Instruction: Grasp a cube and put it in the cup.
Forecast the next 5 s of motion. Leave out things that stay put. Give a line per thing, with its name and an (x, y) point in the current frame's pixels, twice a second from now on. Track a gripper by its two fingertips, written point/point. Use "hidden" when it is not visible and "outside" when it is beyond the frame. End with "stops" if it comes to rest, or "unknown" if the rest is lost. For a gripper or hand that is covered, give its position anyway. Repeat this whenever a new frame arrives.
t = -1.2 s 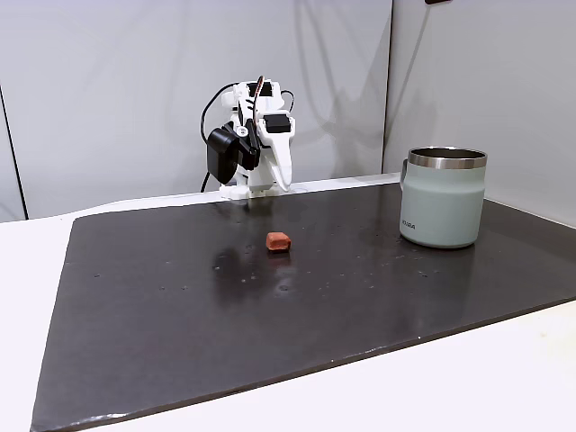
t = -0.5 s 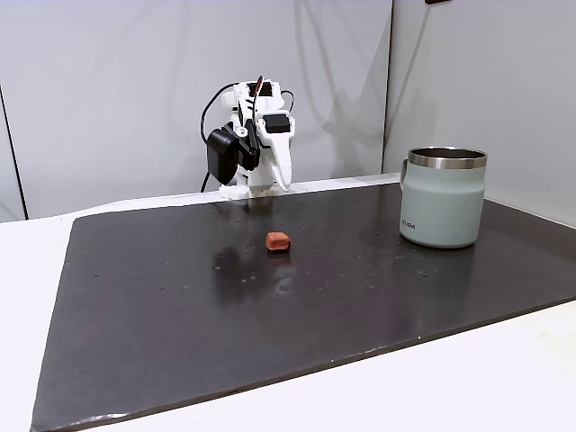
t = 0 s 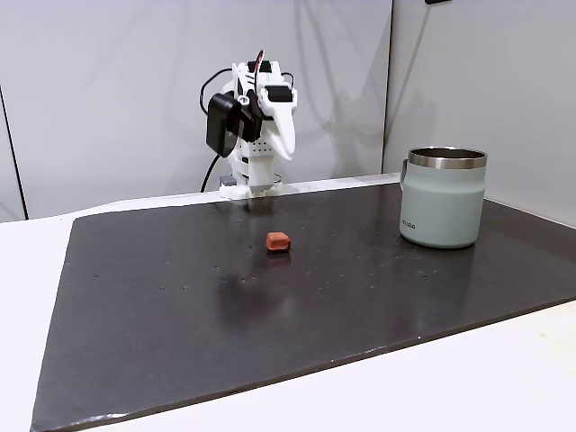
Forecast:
small red cube: (278, 241) (278, 241) (278, 241) (278, 241) (278, 241) (278, 241) (277, 240) (274, 238) (272, 237) (270, 223) (282, 163)
white robot gripper: (291, 158)/(288, 159) (287, 137)/(284, 139) (279, 162)/(276, 161) (279, 188)/(273, 184) (284, 205)/(275, 198) (289, 222)/(277, 211) (289, 232)/(275, 220) (284, 239)/(272, 226) (279, 245)/(269, 231) (277, 235)/(267, 222) (289, 171)/(279, 164)

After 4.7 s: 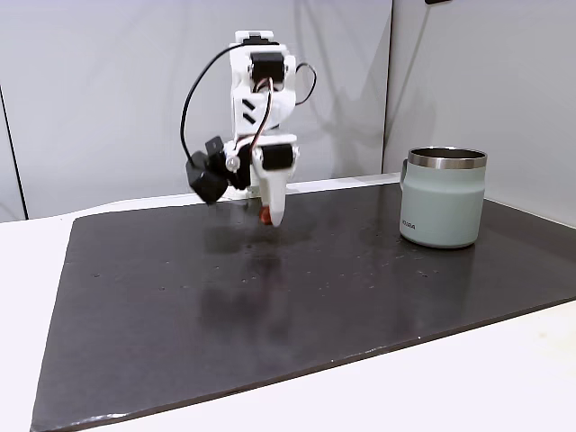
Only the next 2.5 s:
small red cube: (270, 215) (290, 129) (348, 115) (412, 122) (441, 132) hidden
white robot gripper: (276, 226)/(267, 214) (298, 135)/(286, 130) (359, 120)/(340, 119) (426, 124)/(401, 127) (459, 128)/(430, 138) (475, 123)/(437, 140)

